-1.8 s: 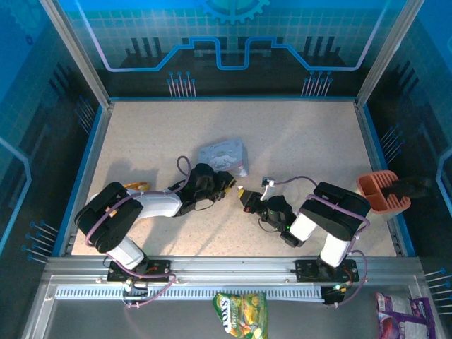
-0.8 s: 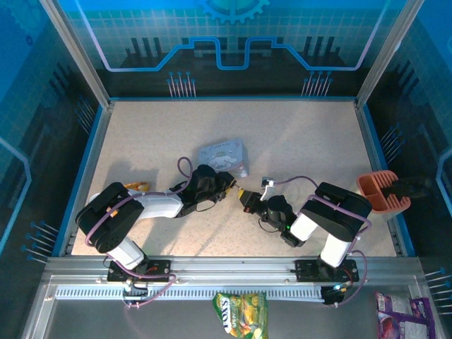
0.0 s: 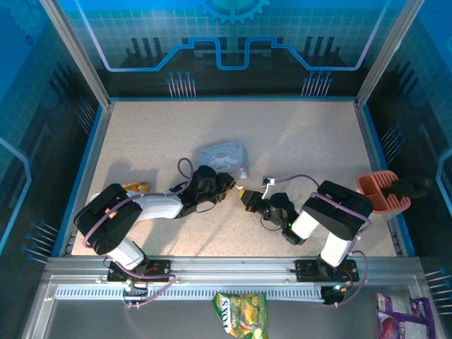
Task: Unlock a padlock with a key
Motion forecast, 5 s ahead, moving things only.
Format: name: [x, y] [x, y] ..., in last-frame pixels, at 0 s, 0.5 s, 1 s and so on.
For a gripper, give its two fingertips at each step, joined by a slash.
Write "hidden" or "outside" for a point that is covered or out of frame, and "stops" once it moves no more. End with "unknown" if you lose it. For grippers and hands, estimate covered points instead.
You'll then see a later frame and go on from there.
small silver key: [239, 187] [239, 187] [241, 187] [244, 187] [245, 189] [243, 194] [244, 198] stops
robot's left gripper: [231, 183]/[233, 178] [231, 183]/[234, 178] [231, 184]/[234, 179] [238, 181]/[241, 176] [230, 182]/[234, 178] [225, 178]/[230, 175] [223, 184]/[229, 183] [213, 186]/[224, 186] [234, 185]/[243, 189] [241, 189]/[246, 190] [246, 190]/[247, 190]
robot's right gripper: [243, 190]/[243, 190] [243, 190]/[244, 190] [243, 191]/[243, 191] [239, 193]/[239, 193] [244, 192]/[244, 192] [238, 201]/[238, 201] [242, 201]/[242, 201] [249, 205]/[249, 205] [250, 203]/[250, 203] [246, 206]/[246, 206] [247, 202]/[247, 202]

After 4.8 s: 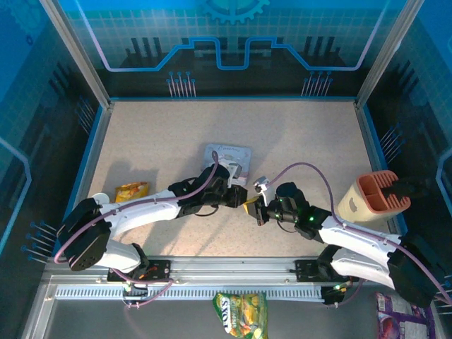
small silver key: [244, 203] [244, 200] [242, 198] [242, 194] [243, 190] [243, 186] [245, 186] [244, 187] [244, 187] [248, 186] [255, 189]
robot's left gripper: [245, 191]/[247, 192] [245, 189]/[245, 189] [240, 188]/[240, 188] [237, 186]/[237, 186] [238, 184]/[238, 184] [241, 179]/[241, 178] [243, 178]/[243, 178] [243, 179]/[244, 179] [244, 177]/[244, 177] [239, 179]/[243, 178] [214, 179]/[227, 181]
robot's right gripper: [247, 203]/[247, 203] [248, 200]/[248, 200] [248, 198]/[249, 197] [245, 195]/[249, 193] [243, 191]/[246, 190] [246, 184]/[249, 185] [250, 183]/[252, 184] [248, 186]/[249, 186] [246, 186]/[247, 187] [248, 186]/[248, 186] [262, 192]/[262, 192]

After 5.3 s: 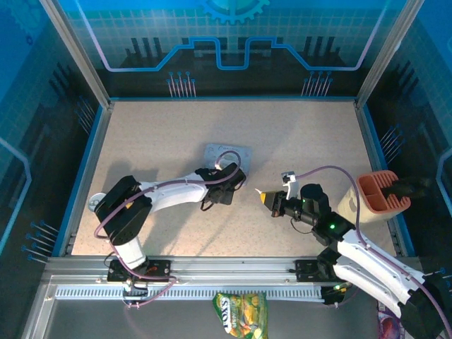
small silver key: [259, 192] [257, 193] [254, 194] [249, 195] [241, 196] [237, 193] stops
small padlock: hidden hidden hidden hidden [229, 196] [231, 192] [233, 189] stops
robot's left gripper: [213, 187]/[226, 192] [215, 185]/[228, 189] [218, 182]/[226, 184] [220, 183]/[226, 184] [225, 189]/[231, 187] [228, 189]/[233, 186] [229, 186]/[233, 181] stops
robot's right gripper: [264, 194]/[265, 194] [262, 194]/[262, 194] [259, 196]/[259, 196] [257, 200]/[257, 200] [247, 200]/[247, 200] [243, 195]/[243, 195] [243, 199]/[244, 199] [244, 196]/[244, 196] stops

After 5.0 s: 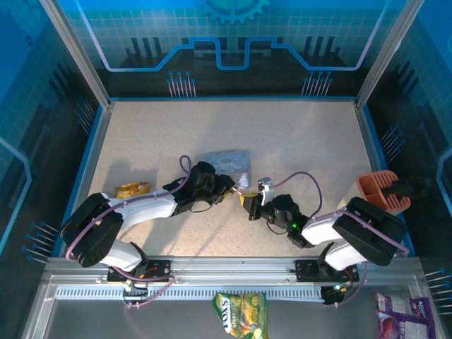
light blue tin box: [226, 170] [228, 171] [230, 172] [232, 172] [234, 172] [237, 173] [234, 172] [230, 171] [228, 172] stops
robot's left gripper: [230, 186]/[234, 182] [231, 187]/[235, 182] [234, 189]/[237, 185] [235, 189]/[239, 185] [236, 187]/[241, 183] [239, 187]/[244, 184] [240, 187]/[245, 184] [229, 190]/[234, 187] stops
robot's right gripper: [244, 195]/[244, 195] [244, 195]/[244, 195] [243, 195]/[243, 195] [244, 195]/[244, 195] [245, 193]/[245, 193] [248, 195]/[248, 195] [249, 195]/[249, 196] [243, 195]/[248, 194] [241, 203]/[247, 196] [235, 209]/[239, 203] [235, 202]/[239, 197]

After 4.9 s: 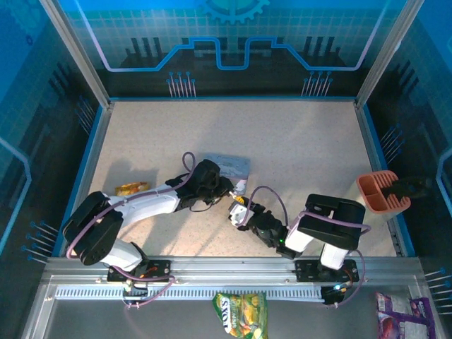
small silver key: [232, 194] [234, 194] [233, 194] [233, 194] [234, 194] [234, 192] [234, 192] [236, 191] [232, 196] [228, 200] [225, 205]
robot's left gripper: [226, 189]/[231, 185] [226, 188]/[231, 184] [228, 189]/[232, 185] [226, 187]/[231, 184] [226, 187]/[230, 184] [227, 187]/[232, 183] [229, 187]/[233, 183] [231, 186]/[235, 182] [240, 177]/[244, 174] [239, 181]/[244, 179] [220, 194]/[226, 193]
robot's right gripper: [234, 203]/[239, 197] [235, 199]/[240, 194] [235, 196]/[239, 192] [238, 196]/[243, 191] [239, 195]/[243, 193] [237, 196]/[239, 195] [238, 195]/[238, 195] [240, 193]/[240, 193] [250, 183]/[250, 183] [250, 183]/[251, 186] [249, 195]/[252, 197]

